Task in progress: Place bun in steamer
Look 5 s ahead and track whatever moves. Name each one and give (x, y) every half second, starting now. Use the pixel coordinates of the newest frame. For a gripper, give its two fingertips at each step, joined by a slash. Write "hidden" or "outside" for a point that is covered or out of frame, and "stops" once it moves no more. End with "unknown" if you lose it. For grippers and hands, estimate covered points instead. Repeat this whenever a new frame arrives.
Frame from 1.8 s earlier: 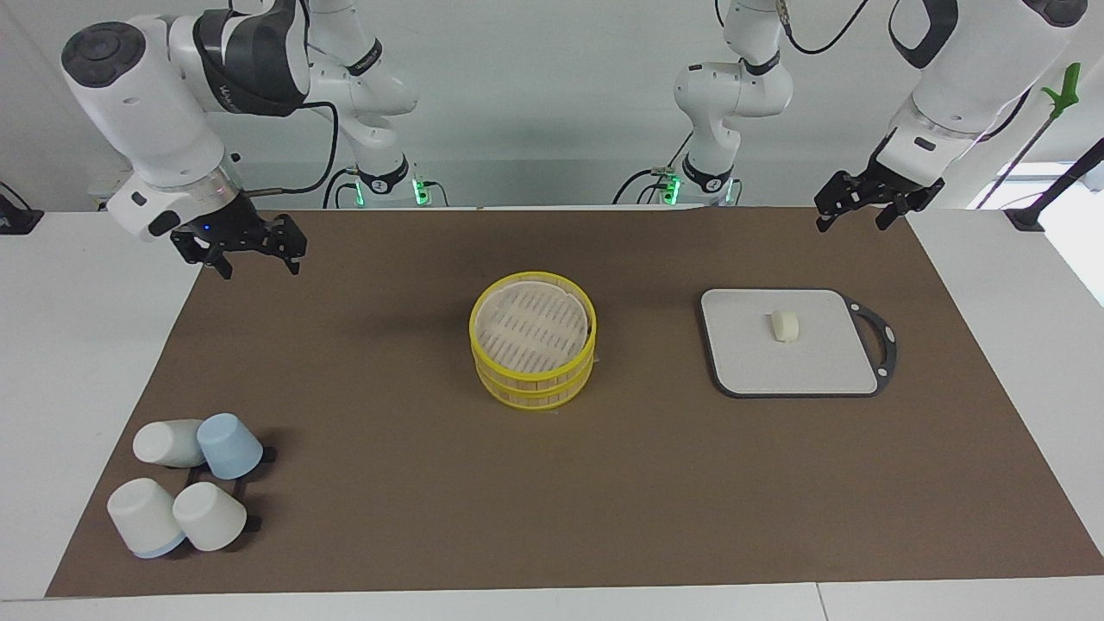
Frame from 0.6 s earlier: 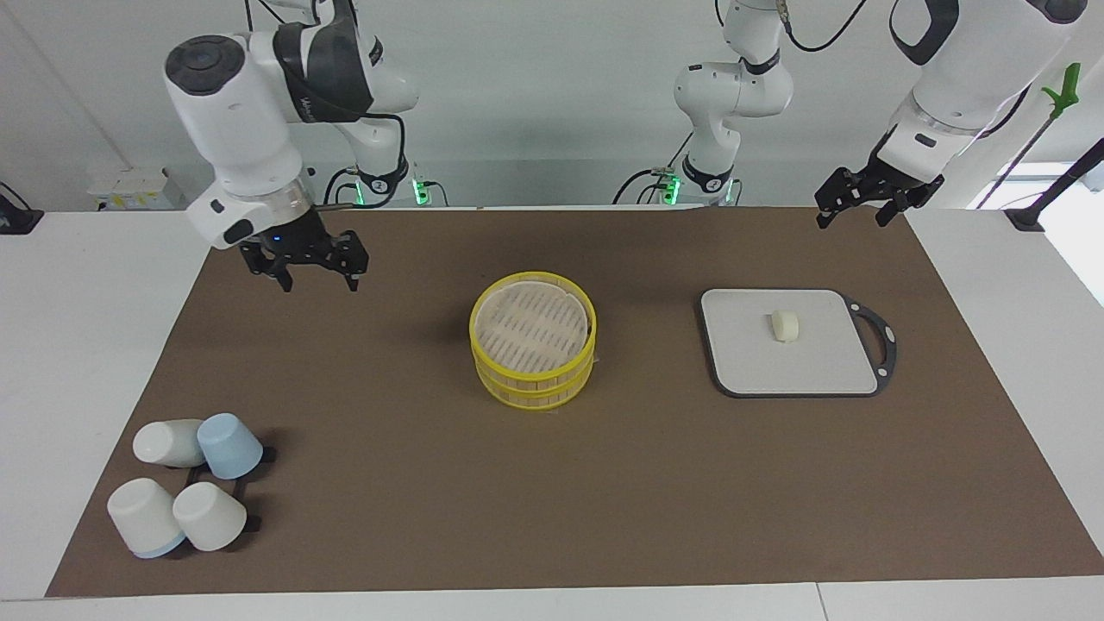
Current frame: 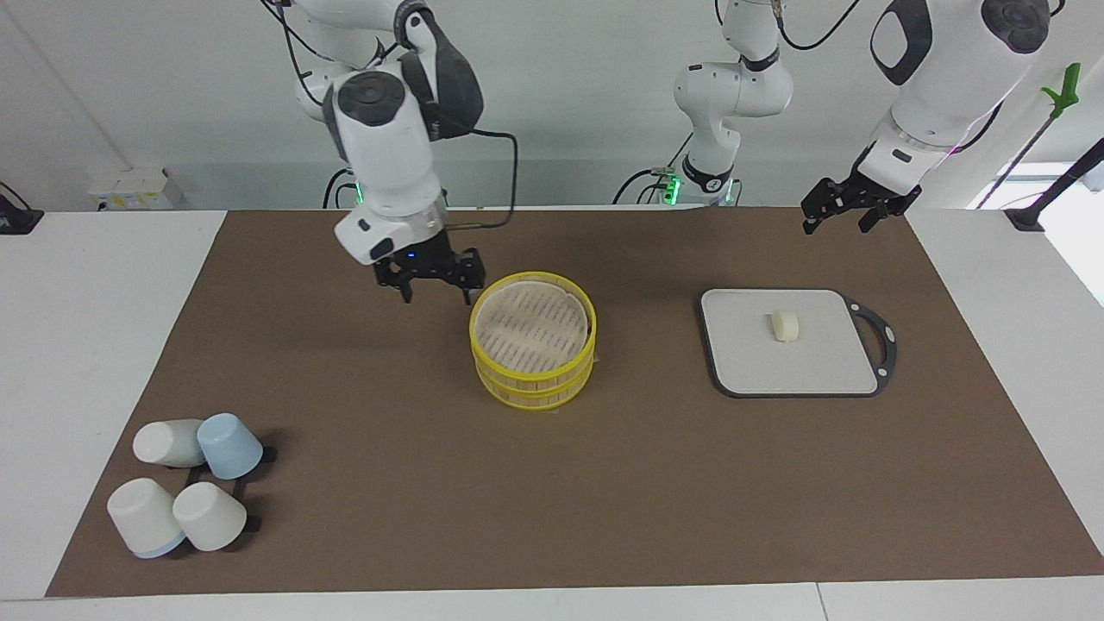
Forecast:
yellow-rimmed steamer lid: (533, 330) (533, 330) (533, 330) (533, 330) (525, 331) (475, 355) (384, 389) (359, 388) (360, 376) (352, 371) (349, 366)
small white bun: (785, 326) (785, 326) (785, 326) (785, 326) (786, 327) (788, 328) (767, 323) (709, 324) (593, 328) (547, 341) (544, 338)
robot's left gripper: (798, 245)/(847, 242) (789, 271)/(835, 271) (775, 303)/(819, 302) (768, 325)/(811, 326) (773, 329)/(801, 329) (781, 330)/(793, 330) (768, 323)/(781, 322) (686, 328)/(699, 325) (577, 329)/(591, 326) (535, 346)/(551, 344) (524, 346)/(566, 338)
robot's right gripper: (501, 291)/(554, 294) (563, 303)/(613, 302) (557, 314)/(607, 315) (560, 325)/(605, 326) (575, 323)/(591, 324) (548, 338)/(553, 338) (443, 376)/(449, 375) (431, 371)/(437, 371) (431, 370)/(437, 370) (421, 367)/(427, 367) (420, 365)/(426, 365)

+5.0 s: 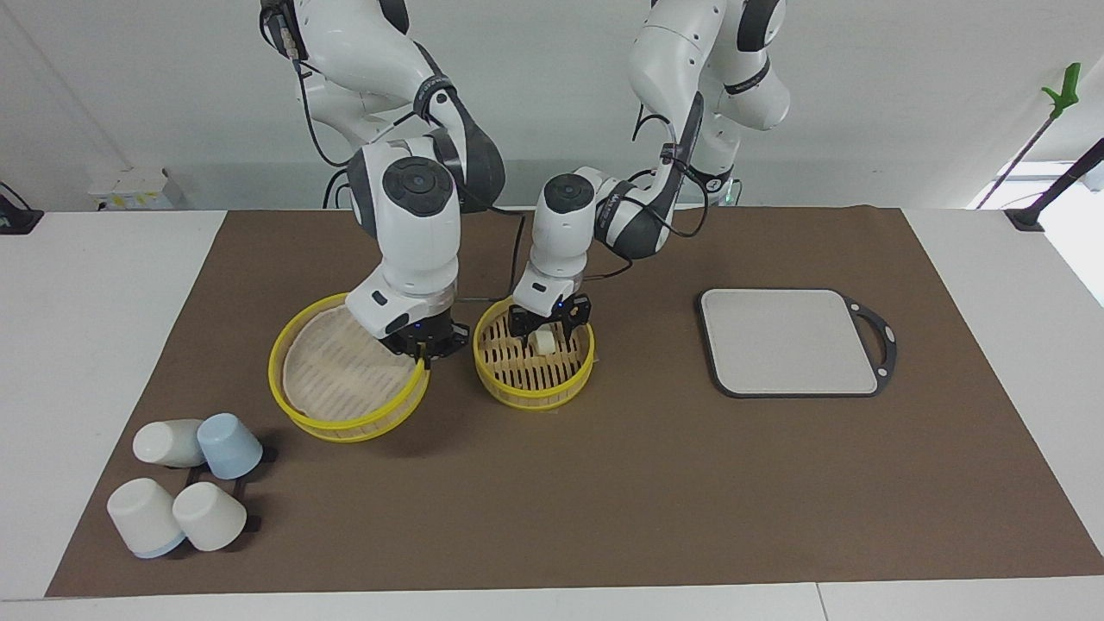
yellow-rimmed steamer lid: (348, 366) (344, 366) (378, 354) (480, 323) (505, 321) (516, 323) (527, 326) stops
robot's left gripper: (524, 345)/(567, 337) (579, 324)/(625, 311) (698, 294)/(745, 284) (797, 266)/(846, 260) (818, 254)/(869, 248) (820, 238)/(872, 233) (819, 218)/(872, 214) stops
robot's right gripper: (420, 365)/(426, 365) (416, 366)/(421, 366) (481, 346)/(486, 347) (555, 323)/(559, 324) (563, 330)/(567, 331) (581, 328)/(585, 328) (587, 332)/(591, 333) (587, 338)/(592, 339) (590, 337)/(595, 338) (591, 338)/(596, 339) (578, 334)/(612, 339)

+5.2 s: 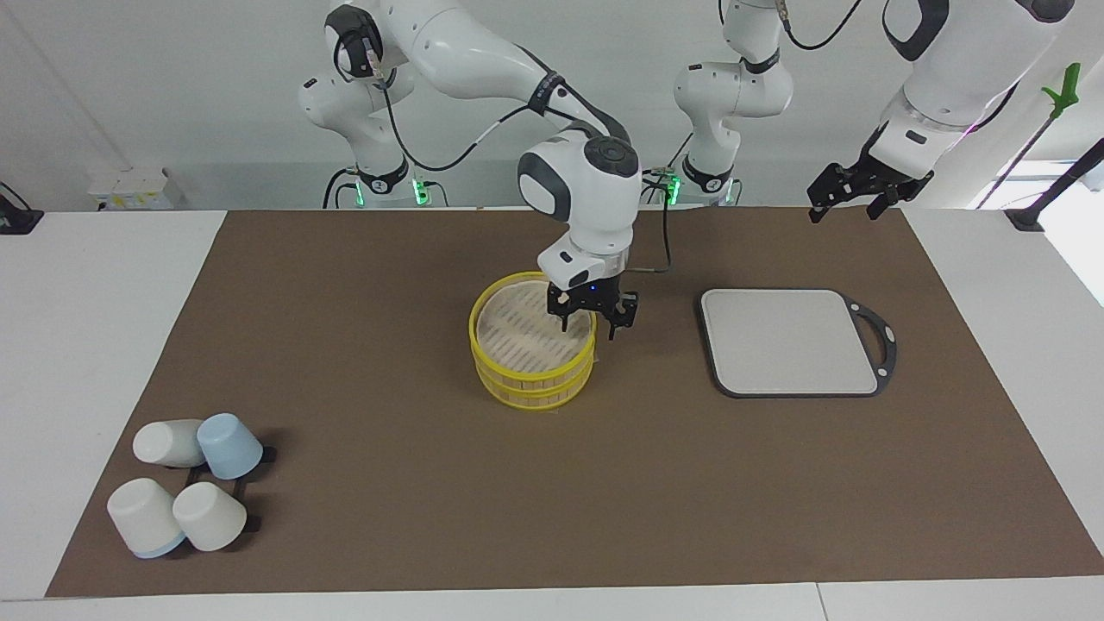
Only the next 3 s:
robot's right gripper: (541, 322)/(593, 330) (386, 312)/(447, 308) (276, 301)/(341, 295) (255, 268)/(317, 266) (249, 266)/(312, 264) stops

